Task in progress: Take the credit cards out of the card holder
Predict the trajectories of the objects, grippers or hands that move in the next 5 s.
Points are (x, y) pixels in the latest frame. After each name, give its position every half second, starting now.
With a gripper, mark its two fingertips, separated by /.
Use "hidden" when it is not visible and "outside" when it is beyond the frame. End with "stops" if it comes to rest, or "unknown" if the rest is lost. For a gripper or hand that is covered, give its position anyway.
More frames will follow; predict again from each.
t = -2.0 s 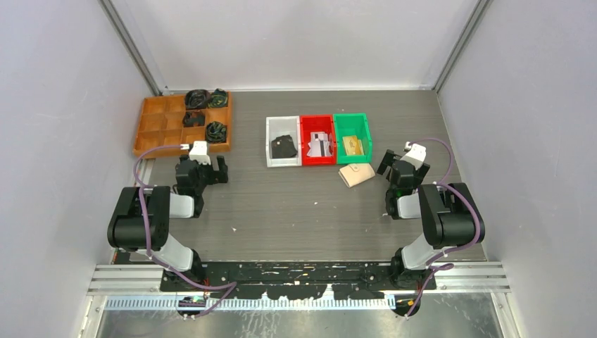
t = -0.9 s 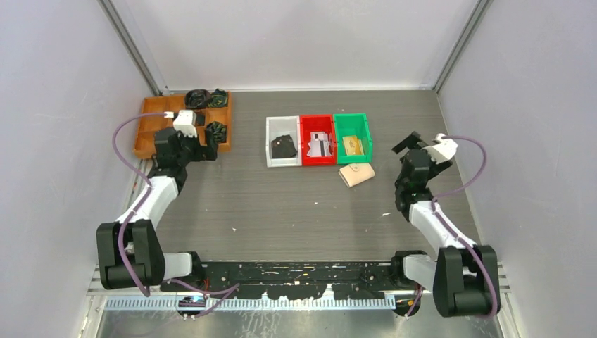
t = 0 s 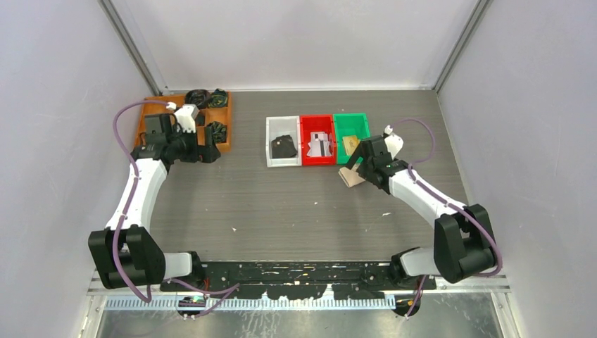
beige card holder: (356, 174) (356, 174) (355, 171) (344, 175) (321, 199) (315, 207) (314, 207) (310, 204) (300, 194) (281, 185) (262, 176)
robot's left gripper: (193, 152)/(219, 153) (198, 154)/(223, 156) (200, 155)/(224, 157) (200, 155)/(224, 157) (199, 157)/(223, 161) (202, 162)/(225, 166) (202, 160)/(225, 164) (202, 160)/(225, 164) (205, 157)/(227, 160) (236, 170)/(253, 167) (247, 162)/(257, 155)
robot's right gripper: (352, 165)/(375, 178) (345, 174)/(368, 184) (343, 169)/(364, 179) (337, 181)/(346, 184) (311, 215)/(330, 216) (315, 200)/(341, 205) (302, 205)/(328, 205) (302, 207)/(326, 206) (292, 201)/(311, 199) (268, 181)/(286, 176) (253, 180)/(271, 174)

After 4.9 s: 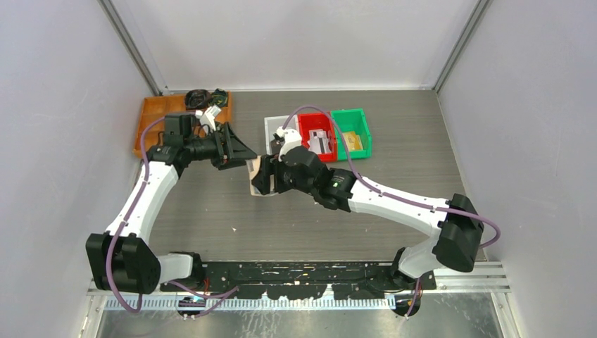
beige card holder: (262, 176) (259, 175) (257, 175) (253, 180) (252, 177) (253, 167) (252, 164) (249, 172) (249, 180) (249, 170) (247, 164)
robot's left gripper: (246, 162)/(256, 155) (253, 163)/(256, 160) (253, 163)/(254, 162) (251, 169)/(252, 169) (248, 169)/(252, 171) (244, 176)/(249, 178) (246, 174)/(247, 174) (241, 184)/(241, 185) (239, 195)/(239, 197) (241, 183)/(247, 189) (244, 173)/(246, 174)
robot's right gripper: (254, 181)/(272, 175) (246, 179)/(267, 171) (250, 177)/(268, 175) (253, 180)/(260, 178) (255, 177)/(256, 177) (258, 161)/(259, 161) (258, 156)/(261, 157) (253, 163)/(260, 157) (252, 180)/(254, 178) (259, 171)/(260, 170) (256, 161)/(257, 160)

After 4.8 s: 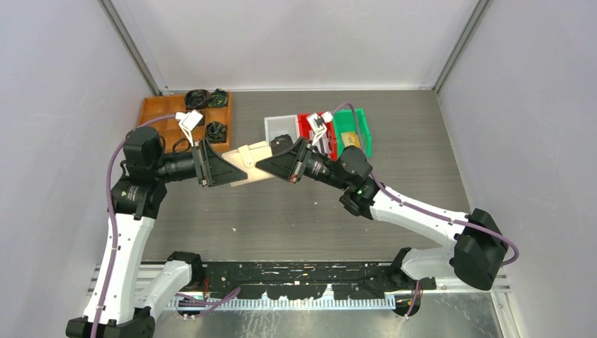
beige card holder: (249, 163) (242, 164) (236, 165) (234, 165) (233, 165) (232, 165) (237, 170) (245, 176) (245, 177) (245, 177) (245, 184)
robot's left gripper: (244, 174)/(247, 175) (243, 175)/(244, 176) (231, 173)/(233, 174) (230, 174)/(233, 174) (231, 172)/(233, 172) (231, 173)/(233, 173) (233, 177)/(235, 178) (240, 186)/(241, 187) (241, 185)/(241, 187) (240, 188)/(240, 190) (240, 194)/(240, 196)
robot's right gripper: (257, 162)/(258, 161) (257, 157)/(265, 155) (251, 147)/(273, 142) (232, 167)/(249, 160) (230, 160)/(239, 156) (240, 154)/(240, 154) (243, 152)/(263, 141) (274, 169)/(293, 153) (249, 187)/(257, 171) (235, 166)/(238, 158) (233, 158)/(234, 154)

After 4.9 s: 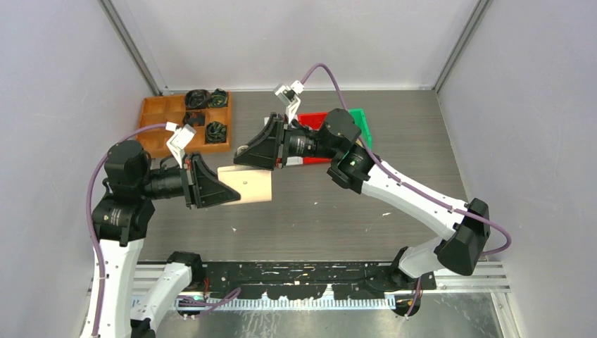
beige card holder: (244, 184) (248, 181) (249, 181) (243, 191) (239, 191) (239, 176) (239, 168) (239, 167) (239, 166) (240, 168) (242, 174)
robot's left gripper: (240, 192)/(240, 194) (237, 191)/(240, 209) (231, 185)/(240, 204) (225, 181)/(235, 199) (234, 185)/(234, 187) (236, 166)/(236, 167) (237, 160)/(237, 160) (236, 159)/(236, 159) (236, 159)/(236, 159) (235, 158)/(236, 160) (227, 172)/(233, 193)
robot's right gripper: (234, 159)/(234, 155) (235, 156)/(235, 156) (233, 156)/(234, 156) (223, 164)/(223, 163) (222, 171)/(227, 159) (275, 192)/(279, 175) (267, 189)/(270, 175) (262, 181)/(265, 171) (256, 172)/(256, 160) (247, 165)/(247, 164) (248, 167)/(248, 166)

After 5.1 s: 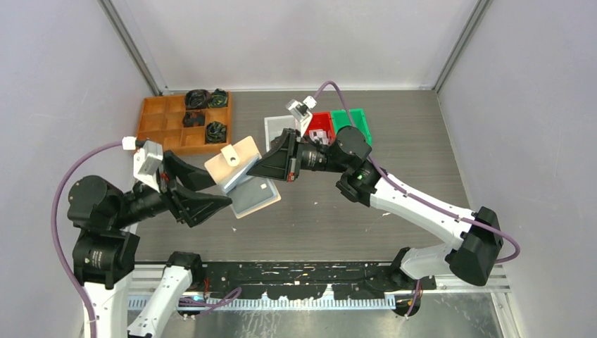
beige card holder: (243, 177) (237, 177) (239, 169) (242, 162) (241, 159) (239, 158) (238, 157) (237, 153) (237, 152) (238, 155) (243, 164)
black credit card: (251, 195) (245, 195) (247, 186) (250, 176) (250, 173) (249, 173) (248, 172) stops
robot's left gripper: (225, 177)/(232, 197) (225, 177)/(226, 179) (227, 167)/(228, 168) (231, 159)/(232, 159) (231, 158)/(231, 159) (231, 158)/(231, 159) (230, 158)/(230, 158) (229, 156)/(229, 156) (228, 154)/(229, 155) (229, 156)/(229, 156) (233, 165)/(233, 165)
robot's right gripper: (247, 169)/(247, 168) (240, 174)/(240, 173) (243, 187)/(241, 181) (264, 196)/(263, 191) (262, 184)/(262, 181) (261, 183)/(262, 180) (262, 183)/(262, 180) (261, 174)/(261, 172) (257, 164)/(259, 160) (255, 168)/(253, 160) (246, 161)/(245, 157)

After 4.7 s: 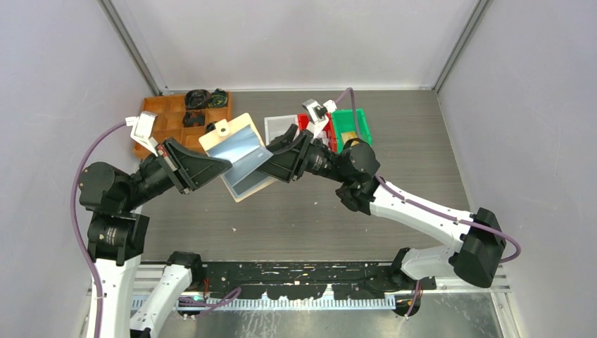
beige card holder: (239, 158) (246, 169) (253, 181) (258, 194) (254, 202) (250, 192) (245, 169) stops
black credit card: (248, 165) (246, 171) (244, 176) (245, 193) (241, 202) (246, 196) (246, 172) (247, 165) (249, 166) (269, 164) (295, 137)
robot's left gripper: (230, 159)/(230, 160) (229, 165)/(230, 167) (217, 158)/(226, 168) (235, 184)/(240, 194) (241, 200)/(242, 204) (245, 193)/(245, 194) (244, 169)/(244, 169) stops
robot's right gripper: (250, 163)/(248, 156) (246, 159)/(246, 159) (253, 174)/(254, 173) (250, 191)/(250, 190) (245, 198)/(245, 197) (265, 145)/(269, 146) (273, 159)/(274, 159) (253, 176)/(256, 177) (250, 172)/(251, 172) (266, 167)/(266, 168) (300, 142)/(300, 142)

